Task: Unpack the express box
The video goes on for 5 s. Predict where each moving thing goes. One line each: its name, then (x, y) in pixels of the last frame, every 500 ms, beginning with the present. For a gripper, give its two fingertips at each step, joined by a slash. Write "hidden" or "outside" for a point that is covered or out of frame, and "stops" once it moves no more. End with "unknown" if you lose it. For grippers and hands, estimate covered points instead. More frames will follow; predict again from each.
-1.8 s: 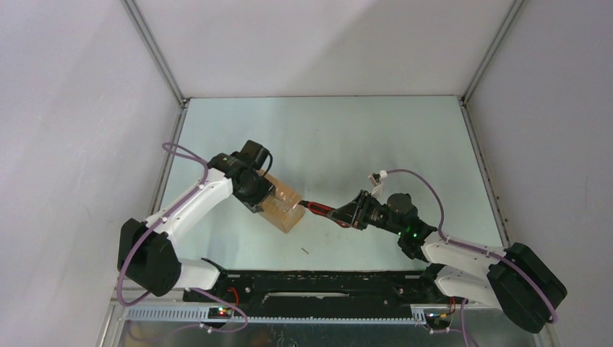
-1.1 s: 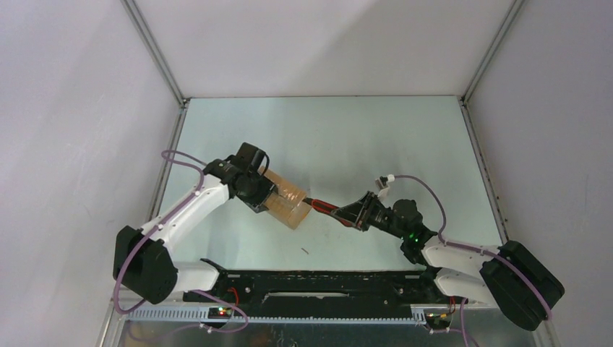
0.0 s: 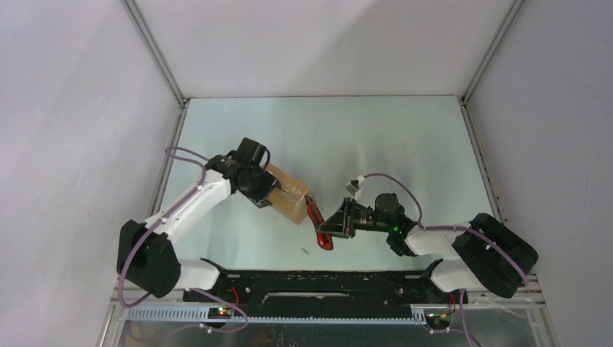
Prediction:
red and black utility knife: (319, 223) (319, 226) (312, 231) (319, 222) (319, 215) (319, 216) (322, 218) (326, 200) (317, 172) (321, 173) (326, 193)
robot's left gripper: (273, 203)/(281, 192) (269, 203)/(279, 193) (269, 201)/(280, 193) (262, 208)/(286, 193) (264, 199)/(290, 186) (296, 191)/(316, 190) (311, 196)/(321, 197) (316, 184)/(316, 184) (300, 163)/(300, 163) (287, 183)/(302, 170) (276, 179)/(294, 182)
robot's right gripper: (316, 228)/(317, 229) (316, 230)/(317, 232) (309, 235)/(310, 236) (318, 228)/(319, 229) (320, 225)/(321, 226) (317, 223)/(318, 222) (321, 225)/(321, 224) (324, 200)/(331, 200) (332, 176)/(335, 180) (342, 169)/(342, 170) (347, 187)/(347, 186)

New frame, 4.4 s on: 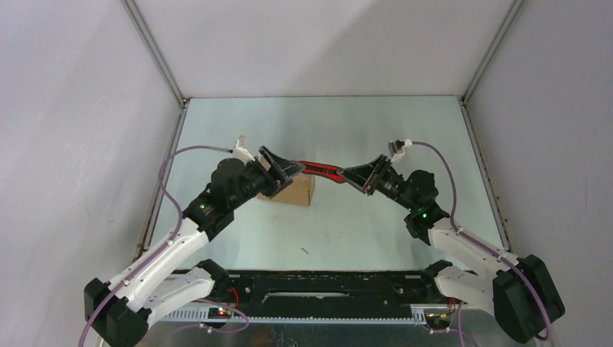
red and black utility knife: (320, 171) (327, 191) (326, 209) (326, 208) (327, 208) (330, 203) (334, 195) (341, 188) (342, 189) (347, 185) (353, 177)
robot's left gripper: (292, 178)/(303, 166) (273, 181)/(292, 182) (303, 200)/(313, 211) (317, 209)/(321, 218) (322, 214)/(323, 215) (329, 206)/(329, 207) (338, 198)/(339, 199) (337, 194)/(340, 196) (339, 196)/(339, 196) (341, 198)/(341, 198) (346, 184)/(347, 184)
robot's right gripper: (339, 170)/(339, 171) (346, 182)/(347, 181) (344, 199)/(345, 198) (343, 196)/(343, 195) (343, 193)/(343, 192) (337, 184)/(340, 181) (329, 178)/(330, 179) (336, 169)/(337, 170) stops

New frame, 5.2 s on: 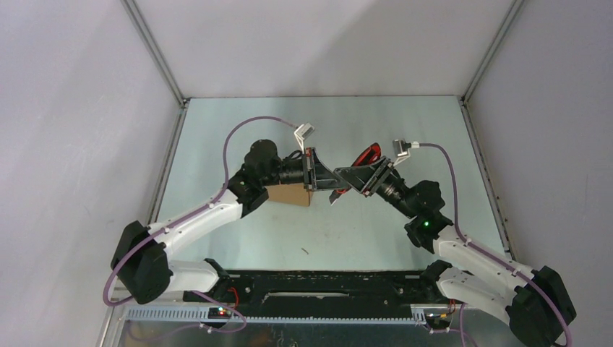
taped cardboard box: (284, 182) (284, 182) (284, 182) (288, 184) (295, 190) stops
red and black utility knife: (356, 172) (363, 169) (364, 164) (355, 160) (354, 154) (357, 155) (361, 160) (358, 160) (354, 161) (351, 161) (348, 160)
robot's left gripper: (348, 184)/(348, 184) (335, 184)/(345, 184) (252, 161)/(278, 149) (252, 177)/(276, 165) (268, 199)/(287, 185) (260, 165)/(289, 166) (293, 162)/(308, 188) (304, 174)/(312, 201) (302, 175)/(311, 201) (290, 179)/(299, 206) (287, 177)/(296, 204)
robot's right gripper: (335, 168)/(336, 168) (345, 164)/(345, 164) (349, 156)/(350, 158) (340, 148)/(341, 151) (343, 146)/(344, 148) (345, 147)/(346, 149) (350, 153)/(351, 156) (346, 154)/(347, 156) (342, 150)/(342, 153) (340, 153)/(341, 156) (337, 152)/(338, 155)

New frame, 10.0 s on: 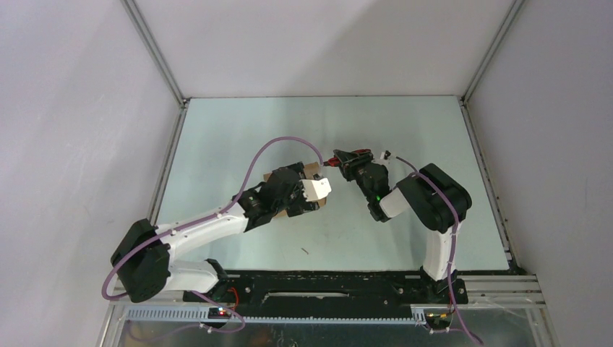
red and black utility knife: (347, 157) (347, 157) (347, 157) (347, 157) (346, 158) (346, 159) (346, 166) (346, 171) (345, 167) (344, 163) (344, 162)
robot's right gripper: (336, 150)/(336, 153) (336, 150)/(336, 153) (337, 150)/(337, 153) (338, 149)/(338, 152) (336, 150)/(337, 153) (334, 152)/(334, 155) (335, 157)/(336, 160) (334, 164)/(335, 167) (336, 156)/(337, 158) stops

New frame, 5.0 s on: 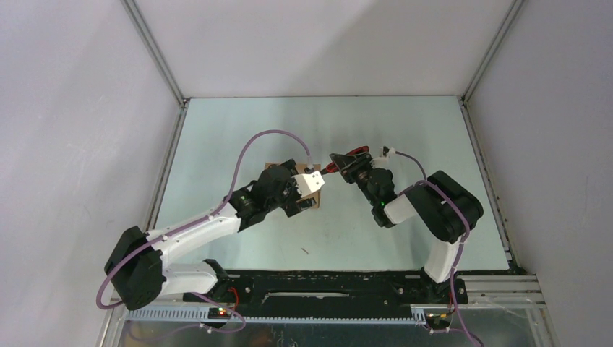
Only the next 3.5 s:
robot's left gripper: (288, 173)/(301, 198) (281, 171)/(298, 194) (272, 165)/(301, 166) (261, 188)/(286, 178) (266, 193)/(289, 182) stops

